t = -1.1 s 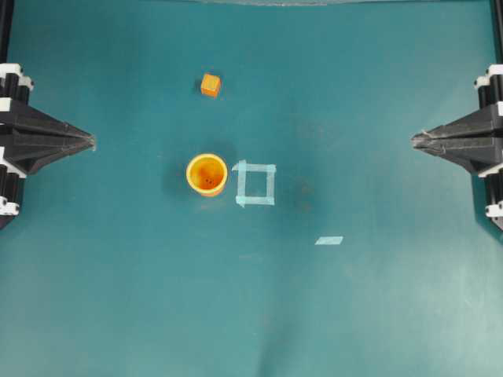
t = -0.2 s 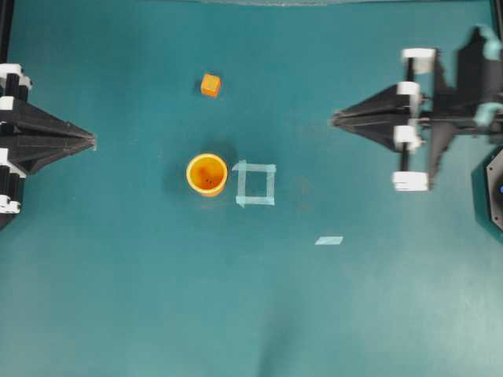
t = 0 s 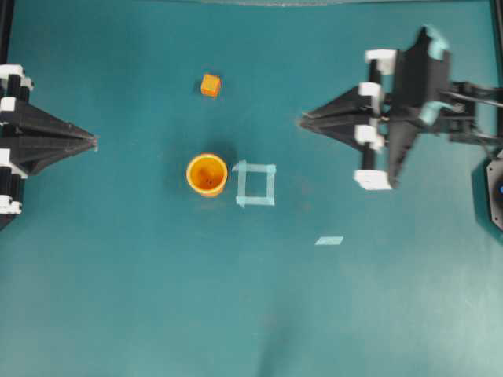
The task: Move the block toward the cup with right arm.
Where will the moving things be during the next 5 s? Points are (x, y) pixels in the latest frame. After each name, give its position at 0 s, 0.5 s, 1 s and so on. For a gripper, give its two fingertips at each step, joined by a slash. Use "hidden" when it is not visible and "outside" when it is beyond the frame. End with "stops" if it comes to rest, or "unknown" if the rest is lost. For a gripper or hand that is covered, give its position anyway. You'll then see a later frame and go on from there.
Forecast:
robot's right gripper: (303, 131)/(304, 113) (235, 141)/(242, 90) (211, 122)/(223, 71) (209, 115)/(223, 70) (210, 118)/(221, 75) (211, 114)/(221, 72) (205, 111)/(214, 69) (206, 112)/(212, 68) (215, 113)/(221, 70) (220, 108)/(226, 63) (211, 102)/(218, 57)

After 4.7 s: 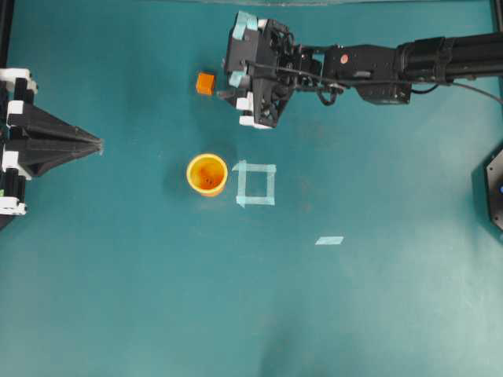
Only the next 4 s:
orange block: (205, 83) (205, 83) (205, 83) (207, 83) (209, 83) (209, 83) (203, 101) (200, 133) (205, 163)
robot's right gripper: (218, 100)/(225, 55) (205, 103)/(212, 59) (206, 104)/(213, 61) (201, 104)/(208, 61) (202, 100)/(208, 67) (204, 101)/(209, 67) (199, 120)/(202, 83) (199, 154)/(198, 115) (205, 185)/(203, 145)

